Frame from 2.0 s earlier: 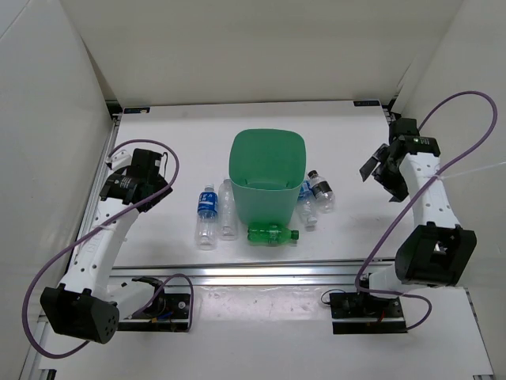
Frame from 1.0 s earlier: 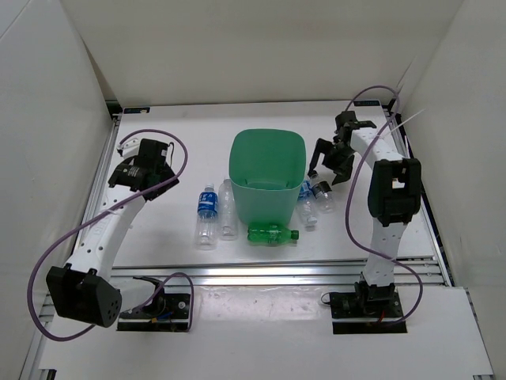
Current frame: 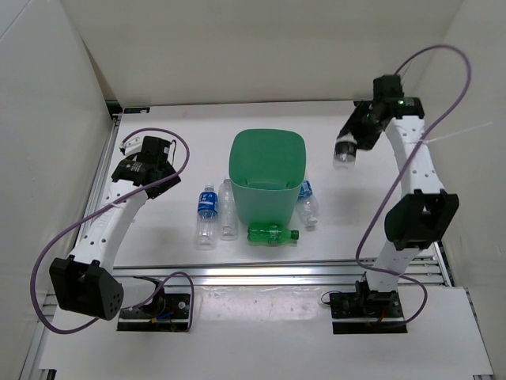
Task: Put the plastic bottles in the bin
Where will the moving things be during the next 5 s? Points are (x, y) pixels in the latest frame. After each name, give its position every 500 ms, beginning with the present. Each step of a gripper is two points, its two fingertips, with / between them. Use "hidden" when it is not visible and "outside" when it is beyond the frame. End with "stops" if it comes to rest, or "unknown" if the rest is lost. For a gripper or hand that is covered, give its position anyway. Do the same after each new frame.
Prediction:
black-label bottle: (345, 146) (301, 110) (273, 148) (270, 184) hidden hidden (267, 189) (263, 188) (258, 188) stops
blue-label bottle: (207, 217) (207, 217) (207, 217) (207, 217) (201, 216) (214, 190) (265, 144) (267, 189) (263, 188) stops
blue-label bottle: (306, 200) (306, 200) (306, 200) (306, 200) (306, 200) (306, 200) (306, 200) (307, 200) (311, 198) (314, 194) (314, 153)
robot's left gripper: (144, 198)/(168, 184) (146, 199)/(170, 184) (150, 197)/(174, 181) (182, 203)/(205, 194) (198, 222)/(215, 216) (187, 149)/(204, 143) (256, 130)/(281, 133) (210, 111)/(242, 109) (183, 172)/(212, 164) (180, 181)/(208, 173) (177, 188)/(203, 179)
robot's right gripper: (339, 138)/(352, 147) (292, 94)/(304, 103) (261, 123)/(285, 133) (289, 116)/(314, 126) (293, 120)/(316, 130) (294, 129)/(317, 140) (315, 138)/(336, 155) (302, 185)/(325, 197) (299, 199)/(321, 209) (306, 199)/(318, 203) (308, 140)/(322, 145)

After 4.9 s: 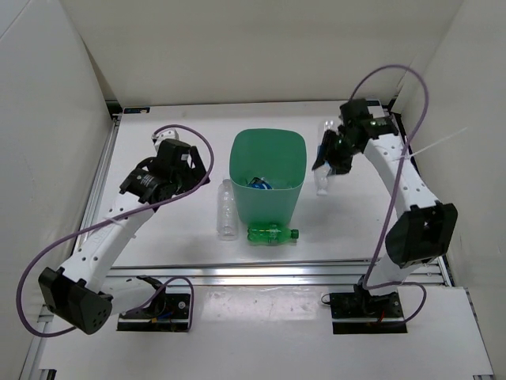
blue-label bottle: (324, 157) (278, 140) (286, 170) (290, 177) (290, 177) (290, 177) (290, 177) hidden (290, 177) stops
clear unlabelled bottle: (228, 209) (228, 209) (228, 209) (228, 209) (221, 206) (208, 113) (261, 151) (261, 165) stops
green bottle: (272, 234) (272, 234) (272, 234) (272, 234) (272, 234) (272, 234) (272, 234) (272, 234) (272, 234) (278, 241) (278, 246)
robot's left gripper: (177, 186)/(203, 176) (184, 194)/(210, 185) (198, 204)/(222, 197) (215, 205)/(235, 200) (216, 200)/(228, 197) (198, 120)/(213, 116) (253, 131)/(277, 135) (173, 116)/(207, 112) (136, 164)/(167, 151) (137, 176)/(167, 162) (140, 179)/(170, 165)
robot's right gripper: (314, 168)/(327, 174) (263, 144)/(288, 145) (274, 147)/(303, 147) (283, 150)/(313, 150) (285, 152)/(315, 152) (287, 153)/(317, 154) (302, 148)/(332, 153) (266, 178)/(291, 164) (240, 258)/(247, 229) (263, 250)/(270, 226) (265, 248)/(273, 232)

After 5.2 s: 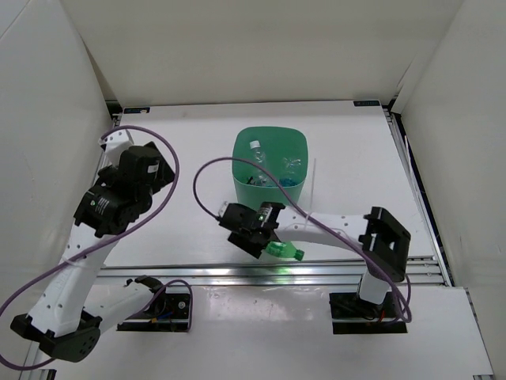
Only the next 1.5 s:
green bottle: (277, 248) (251, 184) (262, 163) (254, 170)
robot's left gripper: (135, 184)/(164, 168) (130, 194)/(158, 177) (124, 197)/(152, 179) (110, 202)/(138, 182)
robot's right gripper: (256, 247)/(265, 231) (240, 143)/(260, 126) (240, 148)/(265, 127) (297, 148)/(330, 141)

